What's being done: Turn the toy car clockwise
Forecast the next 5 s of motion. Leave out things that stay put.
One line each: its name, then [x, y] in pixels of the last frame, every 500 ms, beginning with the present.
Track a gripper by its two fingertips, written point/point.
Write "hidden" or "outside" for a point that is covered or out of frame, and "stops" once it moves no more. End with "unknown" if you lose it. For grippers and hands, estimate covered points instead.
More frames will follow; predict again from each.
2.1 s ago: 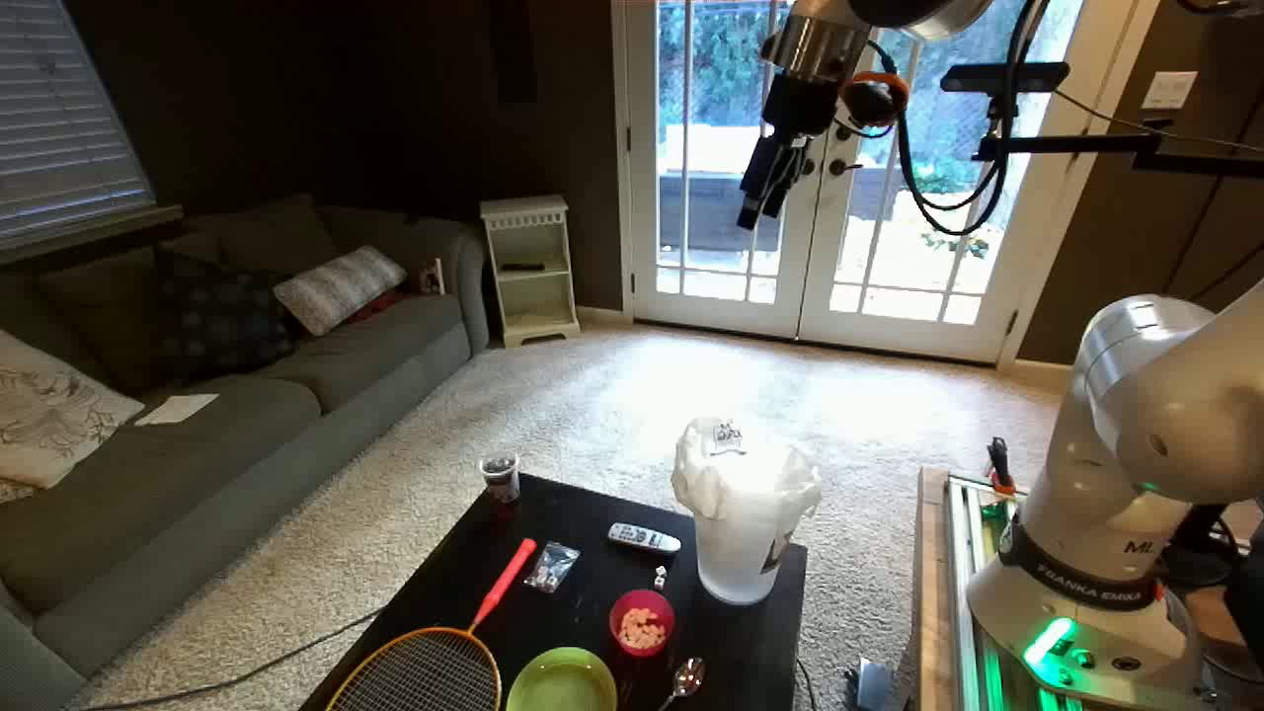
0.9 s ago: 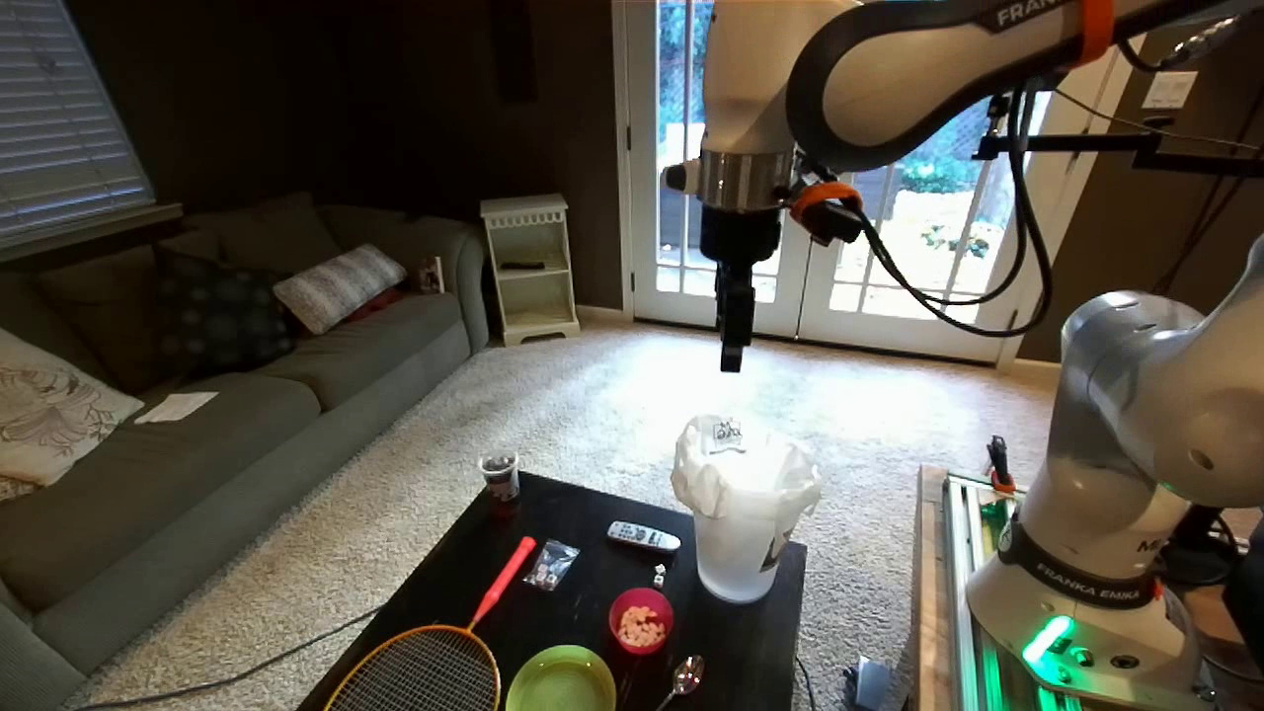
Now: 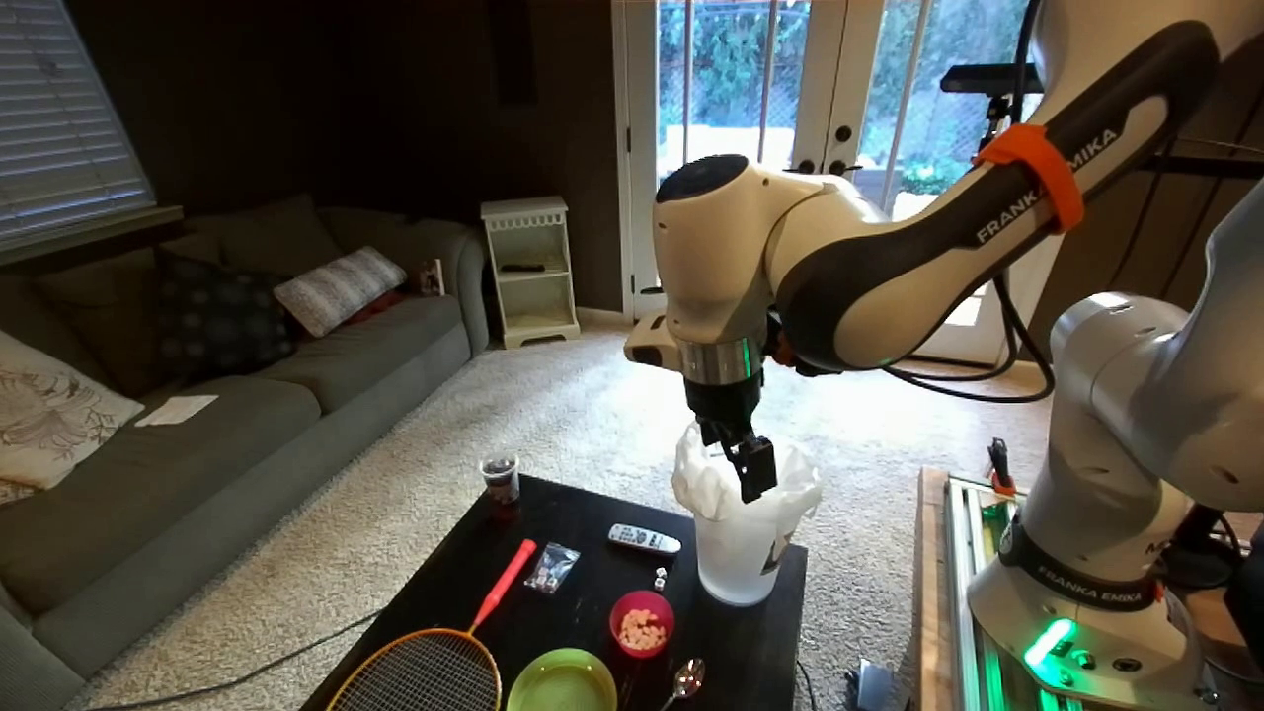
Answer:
gripper: [711, 440]/[746, 491] [700, 463]/[740, 515] [675, 607]/[736, 658] [681, 670]/outside [683, 671]/outside [671, 702]/outside outside outside outside outside outside

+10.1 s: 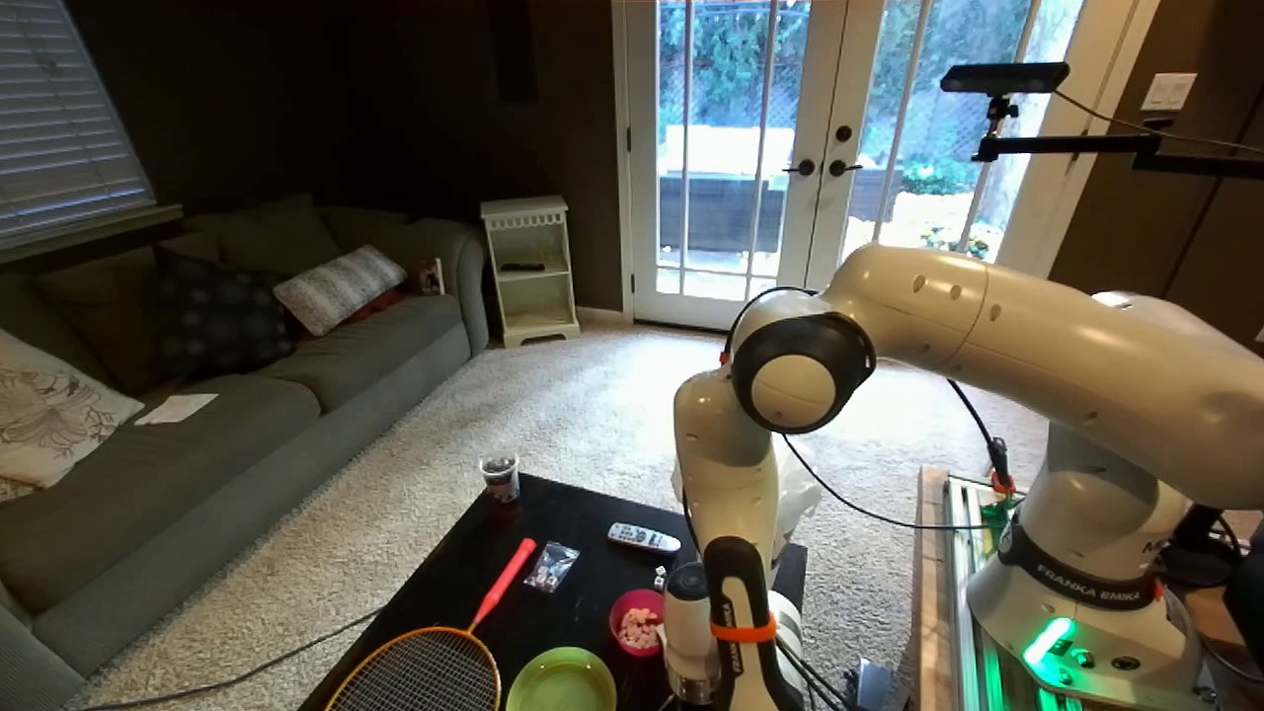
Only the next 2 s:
gripper: outside outside outside outside [690, 705]/outside

